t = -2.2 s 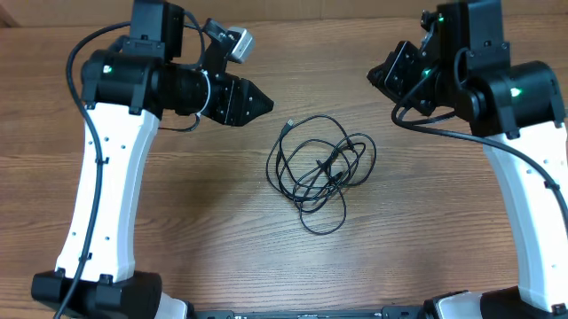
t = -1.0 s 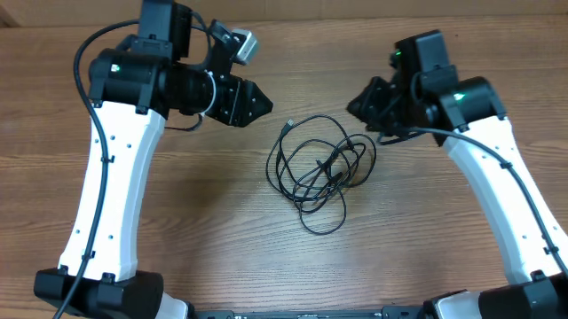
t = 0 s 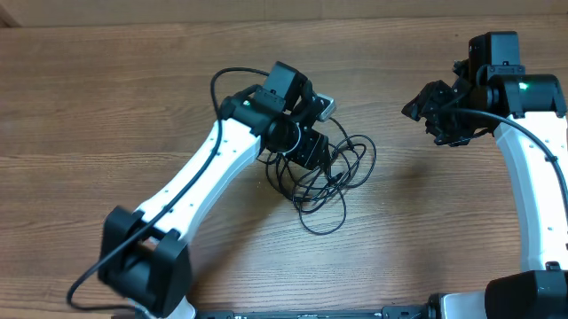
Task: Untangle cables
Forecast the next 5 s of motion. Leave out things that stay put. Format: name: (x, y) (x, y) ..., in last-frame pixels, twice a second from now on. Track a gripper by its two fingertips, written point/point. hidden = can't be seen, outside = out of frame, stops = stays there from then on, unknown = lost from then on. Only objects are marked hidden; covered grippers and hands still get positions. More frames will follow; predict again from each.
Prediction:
black cable with silver plugs: (315, 167) (315, 167) (315, 139) (308, 124) (298, 109) (291, 99) (283, 105) (276, 111) (274, 111) (275, 107) (274, 103)
long thin black cable: (323, 175) (323, 175) (323, 158) (300, 140) (296, 137) (294, 140) (279, 154) (271, 167) (271, 167) (272, 165) (292, 150)
black USB cable: (327, 172) (327, 172) (330, 153) (320, 135) (322, 152) (327, 170) (324, 178) (321, 184) (321, 184) (321, 184) (328, 175)
robot's left gripper: (310, 150)/(327, 158) (306, 176)/(318, 181) (319, 128)/(319, 128) (321, 17)/(322, 18) outside outside outside outside outside outside outside
robot's right gripper: (407, 112)/(427, 127) (407, 116)/(428, 130) (406, 117)/(428, 131) (400, 117)/(417, 126) (355, 119)/(383, 121) (340, 114)/(368, 112) (320, 116)/(344, 118) (313, 119)/(338, 123) (315, 121)/(345, 119) (301, 125)/(330, 122) (318, 116)/(346, 124)

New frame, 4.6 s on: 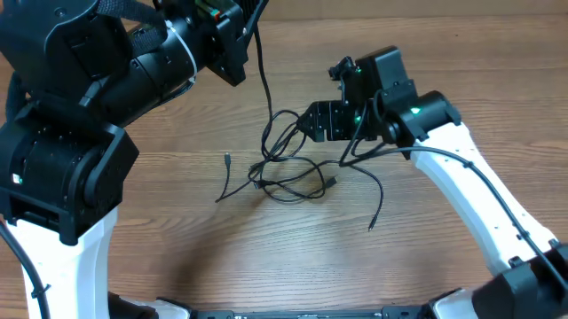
black cable with silver plugs: (275, 106) (273, 102) (268, 112) (263, 123) (257, 133) (262, 135) (268, 136) (274, 136) (281, 134) (300, 106) (308, 77)
long thin black cable: (272, 165) (297, 146) (305, 146) (312, 146) (319, 146) (320, 148) (321, 150) (320, 150) (319, 149) (318, 142) (325, 140)
black USB cable: (321, 184) (330, 173) (340, 173) (350, 173) (359, 173) (361, 173) (363, 174) (362, 176) (359, 179) (357, 185) (353, 184)
robot's left gripper: outside outside outside (129, 22)/(131, 22) (209, 52)/(248, 70) (277, 68)/(295, 102) (330, 84)/(334, 105) (323, 94)/(328, 110) (322, 95)/(322, 95) (317, 61)/(317, 61) (283, 26)/(283, 27)
robot's right gripper: (302, 124)/(330, 122) (324, 117)/(350, 127) (359, 118)/(384, 130) (342, 113)/(343, 114) (333, 115)/(333, 115) (333, 117)/(334, 117) (333, 119)/(334, 119) (334, 119)/(335, 119) (336, 121)/(337, 121) (349, 124)/(387, 131) (349, 99)/(393, 104)

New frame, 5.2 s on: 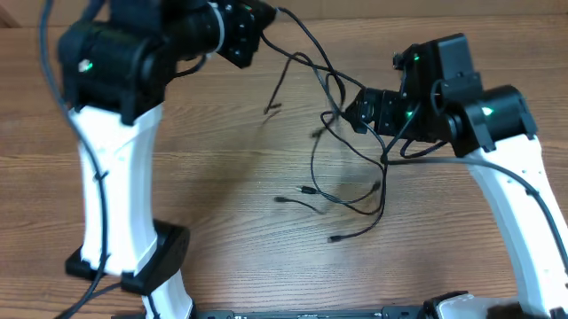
black cable with silver plugs: (306, 69) (280, 62) (271, 55) (206, 70) (189, 85) (232, 88) (238, 87) (230, 80) (205, 75) (188, 78) (173, 81)
long thin black cable: (330, 142) (324, 133) (330, 137) (222, 131) (196, 123) (246, 130) (250, 135) (254, 140) (298, 130) (315, 148) (330, 165)
black USB cable: (351, 182) (346, 168) (355, 167) (328, 162) (305, 147) (312, 147) (312, 147) (312, 147) (320, 144) stops
robot's left gripper: (267, 10)/(267, 11) outside outside (38, 3)/(38, 2) outside (195, 5)/(195, 5) (210, 8)/(210, 8) (207, 7)/(207, 7) outside outside outside
robot's right gripper: (352, 116)/(398, 122) (360, 117)/(405, 127) (402, 106)/(445, 125) (416, 99)/(458, 118) (377, 95)/(406, 103) (328, 103)/(350, 98) (278, 99)/(302, 88) (273, 100)/(277, 100) (369, 110)/(369, 110) (407, 130)/(412, 133) (390, 123)/(426, 141)

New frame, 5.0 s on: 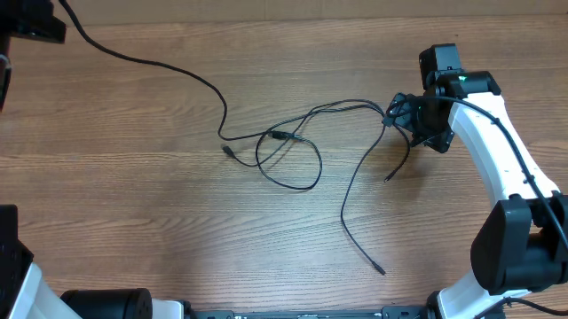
black cable with silver plugs: (173, 81) (187, 107) (201, 133) (193, 159) (177, 167) (170, 168) (165, 167) (164, 167) (163, 164) (160, 149) (96, 118)
robot's left gripper: outside outside (150, 57)/(151, 57) (152, 116)/(189, 112) (151, 96)/(201, 89) (143, 126)/(195, 121) (191, 163)/(232, 168) (191, 185)/(227, 187) (201, 196)/(210, 197) (188, 159)/(188, 159) (2, 28)/(3, 28)

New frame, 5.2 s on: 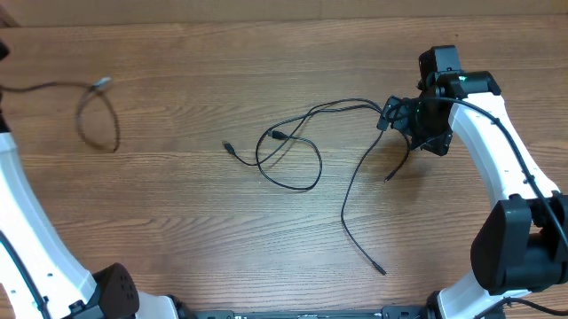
black cable with silver plugs: (71, 106) (53, 191) (49, 197) stops
long thin black cable: (330, 165) (330, 165) (330, 165) (330, 165) (330, 165) (330, 165) (330, 165) (330, 165) (330, 165) (330, 164) (286, 96)
robot's left gripper: outside outside outside/(3, 100) (10, 120)/(54, 87) (117, 99)/(162, 80) (232, 96)/(279, 100) (283, 122)/(321, 139) (286, 125)/(313, 139) (289, 119)/(312, 132) (298, 128)/(298, 128) outside
robot's right gripper: (382, 127)/(421, 144) (382, 127)/(421, 145) (380, 127)/(419, 145) (379, 127)/(417, 145) (379, 127)/(417, 145) (393, 123)/(436, 143) (416, 130)/(460, 152) stops

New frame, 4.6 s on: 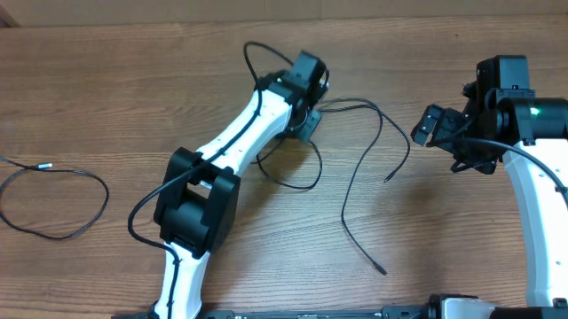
long thin black cable: (330, 164) (275, 78) (141, 63) (69, 104) (71, 135) stops
robot's left gripper: (299, 122)/(299, 122) outside outside (20, 64)/(41, 53) (30, 76)/(76, 49) (175, 67)/(225, 66) (241, 128)/(278, 136) (272, 153)/(302, 160) (258, 139)/(292, 145) (256, 144)/(281, 149) (270, 158)/(270, 158)

